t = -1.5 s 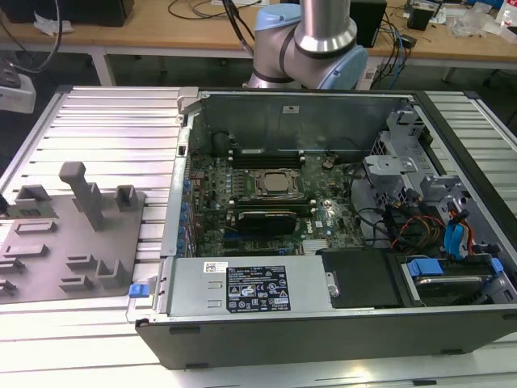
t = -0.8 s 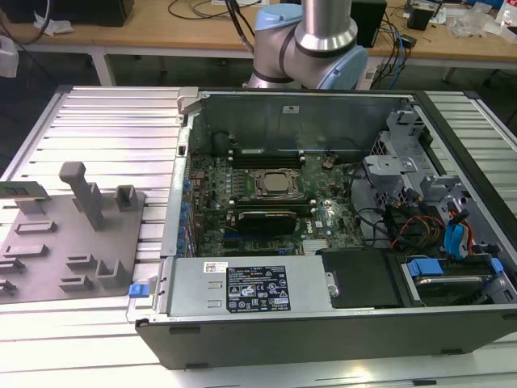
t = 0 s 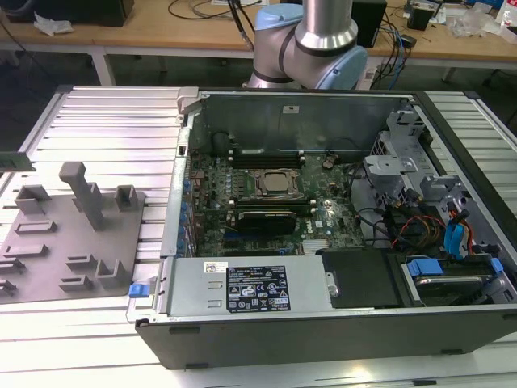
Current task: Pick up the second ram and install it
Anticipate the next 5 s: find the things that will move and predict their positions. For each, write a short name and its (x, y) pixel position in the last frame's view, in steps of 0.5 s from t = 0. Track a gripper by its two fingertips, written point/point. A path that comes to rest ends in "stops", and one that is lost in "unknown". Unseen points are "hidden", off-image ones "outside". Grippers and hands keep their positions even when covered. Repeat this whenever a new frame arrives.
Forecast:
green RAM stick: (0, 162) (0, 155) (0, 147) (0, 140) (0, 133) (15, 130) (39, 130) (64, 130) (88, 129) (109, 128) (128, 127)
gripper: outside outside outside outside outside (9, 123)/(8, 125) (40, 124)/(39, 125) (65, 124)/(64, 125) (99, 124)/(98, 125) (124, 124)/(123, 125) (127, 120)/(127, 121)

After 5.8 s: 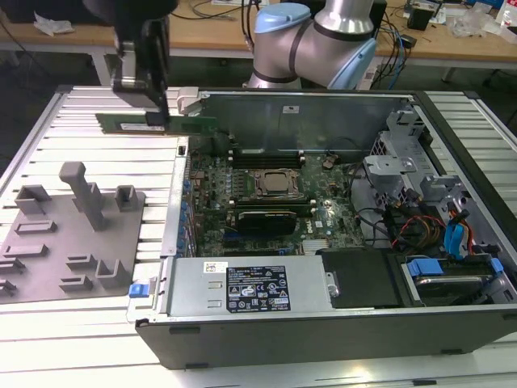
green RAM stick: (158, 124) (183, 127) (208, 130) (233, 132) (249, 136) (264, 140) (278, 145) (286, 151) (292, 157) (299, 163) (305, 169)
gripper: (167, 120)/(167, 122) (201, 123)/(201, 124) (222, 125)/(222, 127) (239, 128)/(239, 130) (253, 131)/(253, 133) (268, 136)/(268, 138) (282, 141)/(282, 143) (291, 149)/(291, 150) (298, 155)/(298, 157) (303, 159)/(304, 161) (308, 166)/(308, 168)

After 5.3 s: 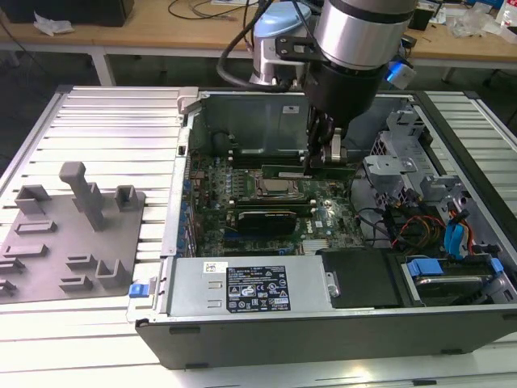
green RAM stick: (309, 173) (310, 175) (312, 178) (312, 178) (309, 179) (305, 180) (298, 181) (291, 181) (284, 183) (278, 190) (276, 195)
gripper: (310, 170)/(310, 171) (312, 175)/(312, 177) (311, 175)/(311, 177) (311, 175)/(311, 177) (311, 176)/(311, 177) (306, 178)/(306, 179) (296, 173)/(296, 174) (289, 175)/(289, 176) (284, 180)/(284, 182) (279, 186)/(279, 188) (278, 190)/(278, 191)

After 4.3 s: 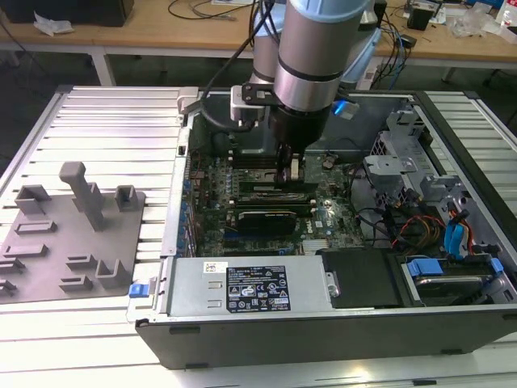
green RAM stick: (279, 188) (277, 193) (276, 196) stops
gripper: (280, 184)/(280, 186) (278, 189)/(278, 190) (277, 193)/(277, 194) stops

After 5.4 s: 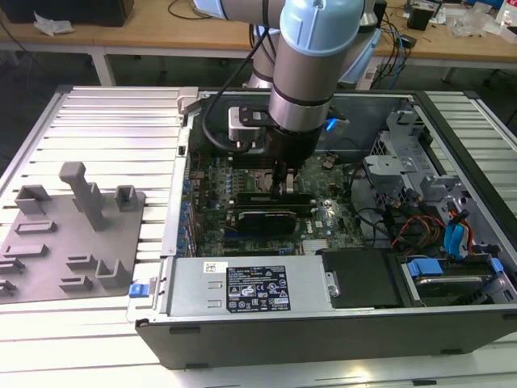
gripper: (275, 195)/(276, 196) (275, 196)/(275, 197) (275, 196)/(275, 197) (275, 189)/(276, 199) (278, 171)/(278, 174) (278, 171)/(278, 172) (292, 174)/(292, 174) (301, 179)/(301, 179) (303, 187)/(304, 188) (303, 192)/(303, 192) (303, 194)/(303, 194)

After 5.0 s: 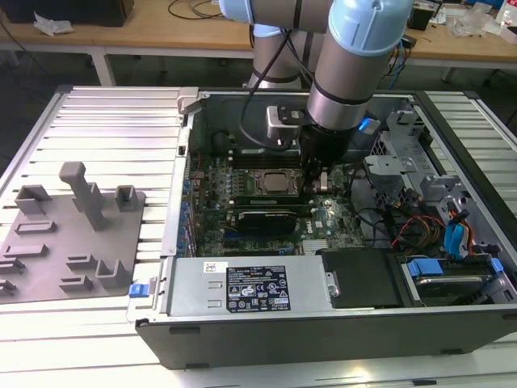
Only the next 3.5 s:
gripper: (303, 194)/(303, 194) (299, 192)/(299, 192) (273, 192)/(273, 192) (253, 193)/(253, 194) (250, 196)/(250, 197) (257, 193)/(257, 193) (266, 191)/(266, 191) (273, 183)/(273, 184)

